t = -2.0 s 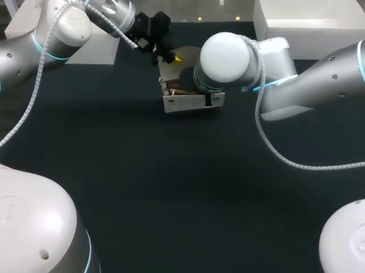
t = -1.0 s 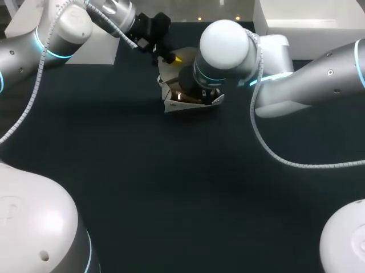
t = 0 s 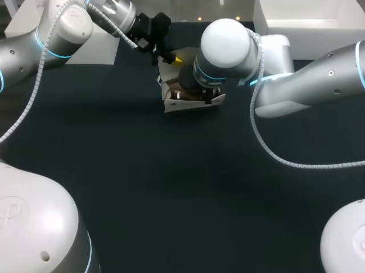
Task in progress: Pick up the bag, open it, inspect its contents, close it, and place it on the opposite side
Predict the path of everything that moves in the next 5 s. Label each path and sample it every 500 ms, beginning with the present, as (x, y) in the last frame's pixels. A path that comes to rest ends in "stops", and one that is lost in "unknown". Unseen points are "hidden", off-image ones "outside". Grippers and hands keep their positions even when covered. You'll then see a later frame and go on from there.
white handbag: (191, 84) (191, 90) (189, 95) (186, 98) (182, 100) (179, 102) (177, 98) (177, 101) (178, 104) stops
robot's left gripper: (178, 59) (178, 59) (178, 63) (176, 71) (174, 77) (173, 79) (170, 74) (172, 83) (172, 86) stops
robot's right gripper: (204, 83) (204, 72) (206, 71) (205, 83) (204, 97) (202, 103) (200, 104) (198, 113) (196, 114) (198, 112) (198, 110)

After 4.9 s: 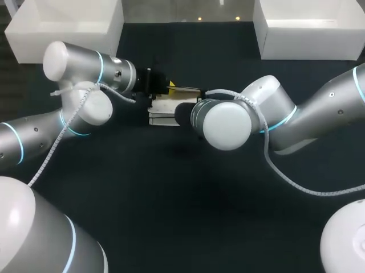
robot's left gripper: (172, 87) (172, 88) (172, 88) (172, 91) (170, 93) (168, 86) (169, 93) (165, 102) stops

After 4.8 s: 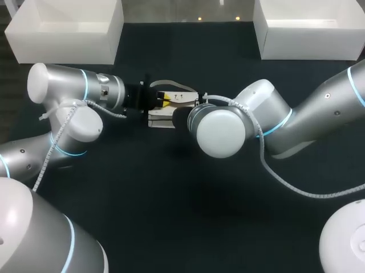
robot's left gripper: (167, 100) (163, 101) (168, 98) (171, 98) (167, 98) (171, 98) (170, 95) (176, 99) (173, 100) stops

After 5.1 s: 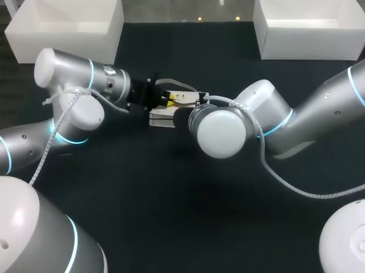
robot's left gripper: (173, 100) (171, 97) (166, 90) (157, 91) (152, 93) (153, 91) (151, 90) (144, 87) (133, 90) (131, 95) (133, 99)
robot's right gripper: (198, 114) (197, 113) (198, 114) (205, 102) (213, 92) (211, 90) (215, 84) (219, 80) (227, 83) (226, 86) (224, 90)

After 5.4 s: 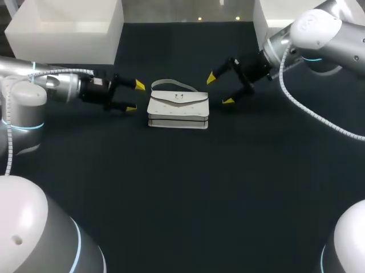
robot's left gripper: (136, 97) (141, 94) (145, 93) (150, 93) (150, 95) (150, 96) (149, 97) (148, 98) (148, 98) (148, 99) (145, 98)
robot's right gripper: (219, 91) (214, 94) (209, 94) (206, 95) (205, 95) (205, 96) (205, 98) stops

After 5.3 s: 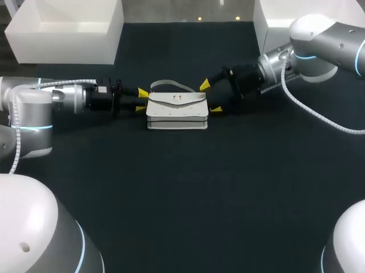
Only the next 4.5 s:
white handbag: (177, 108) (177, 108) (177, 108) (173, 107) (159, 106) (140, 104) (127, 104) (115, 101) (100, 100) (86, 97)
robot's left gripper: (143, 100) (144, 105) (147, 105) (143, 104) (129, 102) (111, 99) (98, 98) (86, 95) (72, 93) (56, 90)
robot's right gripper: (209, 99) (213, 99) (216, 98) (223, 99) (235, 96) (256, 92) (266, 85) (275, 81) (284, 76) (285, 76)

